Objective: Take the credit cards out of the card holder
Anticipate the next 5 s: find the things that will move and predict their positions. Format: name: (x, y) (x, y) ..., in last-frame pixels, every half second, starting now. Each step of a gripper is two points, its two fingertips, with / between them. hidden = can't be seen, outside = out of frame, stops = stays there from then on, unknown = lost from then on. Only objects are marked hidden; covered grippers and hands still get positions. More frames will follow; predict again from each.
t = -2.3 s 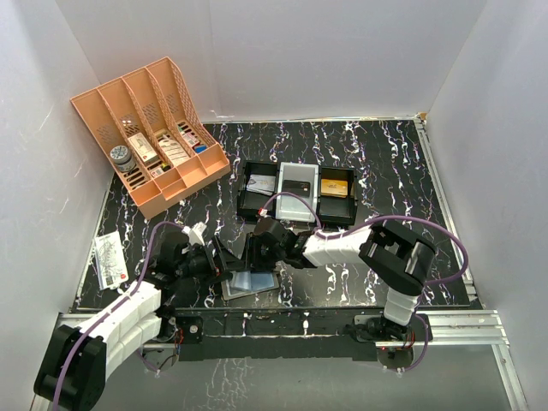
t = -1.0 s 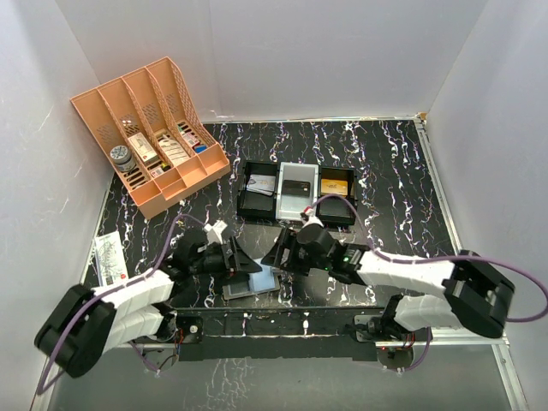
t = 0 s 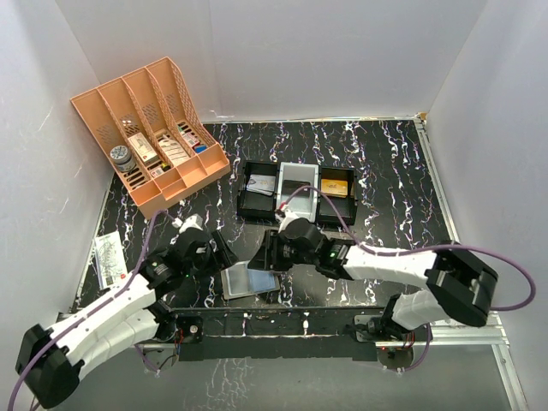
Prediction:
robot's left gripper: (217, 267)/(237, 258) (210, 270)/(227, 261) (198, 267)/(216, 256) (195, 270)/(213, 259) (194, 271)/(213, 259) (211, 271)/(229, 262) (228, 269)/(239, 263) (236, 266)/(246, 261) (231, 275)/(242, 270) (232, 279)/(238, 277) (233, 284)/(239, 282)
robot's right gripper: (249, 265)/(258, 265) (228, 273)/(243, 270) (228, 275)/(249, 269) (229, 277)/(249, 270) (231, 275)/(249, 270) (235, 273)/(251, 270) stops

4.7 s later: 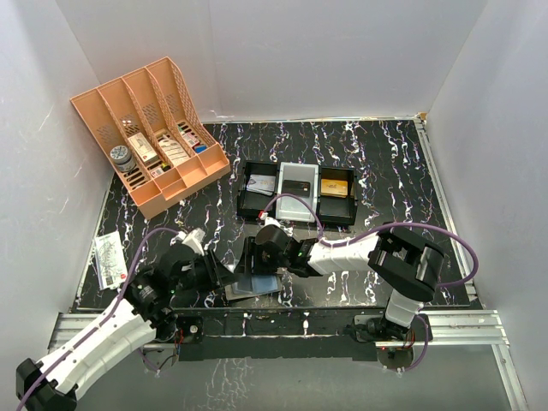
robot's left gripper: (232, 281)/(238, 278) (236, 282)/(242, 280) (233, 283)/(239, 281) (237, 284)/(243, 282) (244, 284)/(249, 281) (252, 283)/(264, 278) (257, 274)/(271, 271) (252, 275)/(264, 271) (251, 279)/(262, 275) (252, 280)/(258, 277) (253, 279)/(256, 278)
robot's right gripper: (237, 272)/(251, 272) (237, 271)/(251, 272) (237, 271)/(251, 272) (237, 272)/(251, 272) (236, 260)/(259, 261) (270, 251)/(292, 256) (273, 253)/(287, 257) (264, 269)/(272, 270) (268, 277)/(274, 278) stops

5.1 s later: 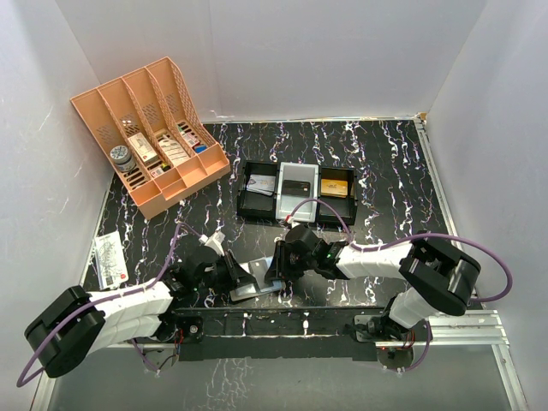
black credit card: (261, 275) (256, 276) (253, 277) (253, 277) (253, 277) (250, 275) (245, 264) (254, 256) (266, 257) (272, 252) (275, 252)
robot's left gripper: (254, 279)/(255, 278) (251, 281)/(252, 280) (248, 282)/(249, 281) (250, 280)/(252, 278) (251, 281)/(256, 278) (250, 278)/(251, 277) (241, 262)/(242, 261) (254, 259)/(255, 259) (262, 262)/(263, 262) (269, 255)/(269, 255) (269, 257)/(270, 256)
robot's right gripper: (266, 277)/(272, 277) (268, 276)/(274, 276) (266, 273)/(274, 273) (257, 276)/(267, 275) (256, 277)/(266, 277) (257, 276)/(268, 276) (268, 244)/(290, 249) (285, 227)/(302, 234) (276, 245)/(281, 249) (274, 252)/(276, 254) (274, 255)/(274, 255)

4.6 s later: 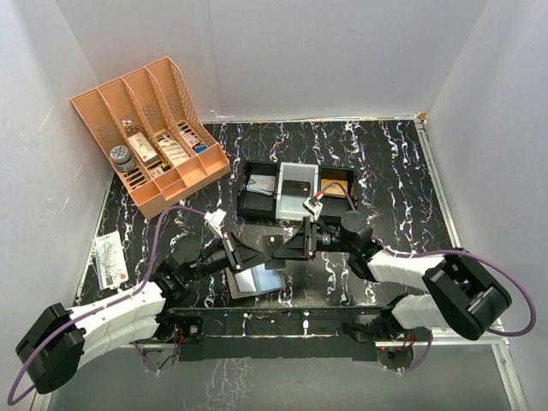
black credit card: (274, 252) (276, 252) (288, 210) hidden hidden hidden hidden hidden hidden (293, 189) (293, 189)
robot's left gripper: (270, 256)/(271, 256) (266, 259)/(270, 257) (235, 256)/(257, 251) (216, 264)/(242, 257) (214, 268)/(240, 260) (220, 267)/(245, 260) (225, 265)/(249, 260) (229, 270)/(252, 266) (233, 275)/(250, 271) (236, 280)/(250, 277) (237, 286)/(243, 285)
robot's right gripper: (274, 253)/(275, 254) (275, 254)/(275, 254) (291, 200)/(292, 199) (302, 192)/(304, 190) (301, 186)/(301, 184) (298, 187)/(299, 186) (295, 189)/(299, 179) (290, 192)/(296, 178) (269, 196)/(279, 191) (269, 271)/(279, 270) (272, 279)/(282, 279)

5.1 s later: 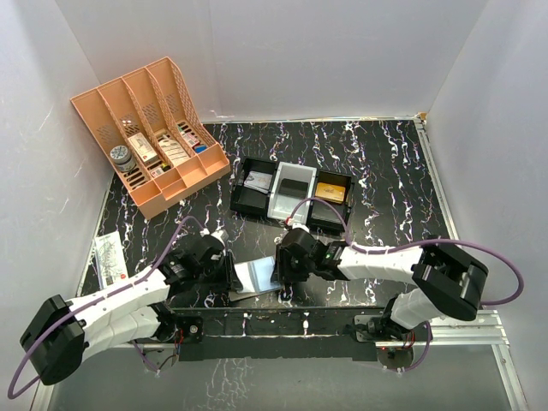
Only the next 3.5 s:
robot's left gripper: (237, 287)/(242, 287) (239, 291)/(240, 290) (240, 290)/(242, 290) (240, 290)/(242, 289) (226, 284)/(240, 282) (202, 238)/(235, 236) (155, 209)/(189, 199) (129, 189)/(165, 173)
robot's right gripper: (272, 279)/(281, 279) (271, 283)/(275, 283) (253, 281)/(255, 281) (250, 285)/(252, 285) (274, 264)/(290, 267) (303, 206)/(337, 207) (331, 172)/(368, 173) (355, 143)/(393, 145)

